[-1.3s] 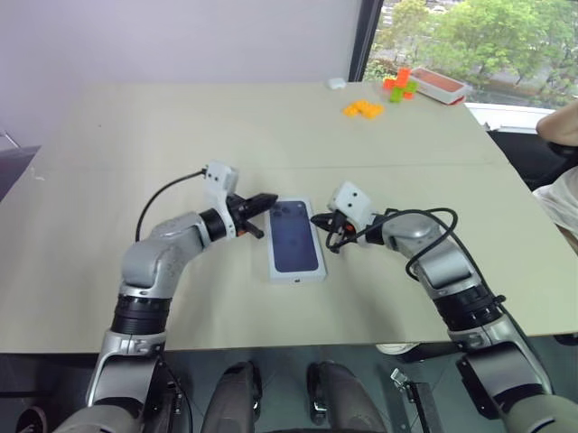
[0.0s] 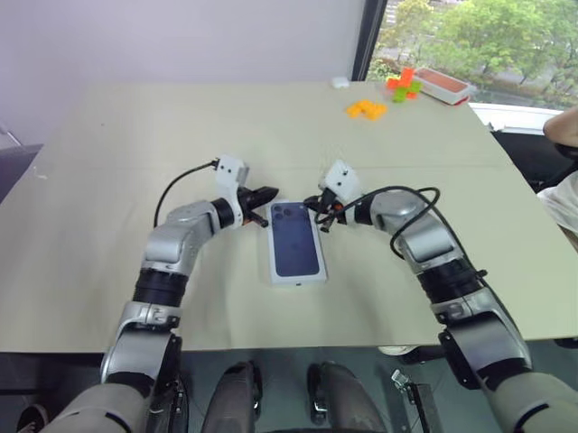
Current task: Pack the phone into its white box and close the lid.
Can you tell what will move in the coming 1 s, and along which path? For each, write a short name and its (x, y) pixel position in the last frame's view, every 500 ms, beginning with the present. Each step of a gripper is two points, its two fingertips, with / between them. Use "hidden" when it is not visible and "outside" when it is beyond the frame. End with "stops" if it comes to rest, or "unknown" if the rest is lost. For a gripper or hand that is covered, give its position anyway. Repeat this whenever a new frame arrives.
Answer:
left gripper: (277, 189)/(279, 191) (243, 196)/(245, 198) (196, 203)/(199, 205)
right gripper: (304, 200)/(303, 203) (321, 204)/(320, 208) (343, 204)/(341, 208)

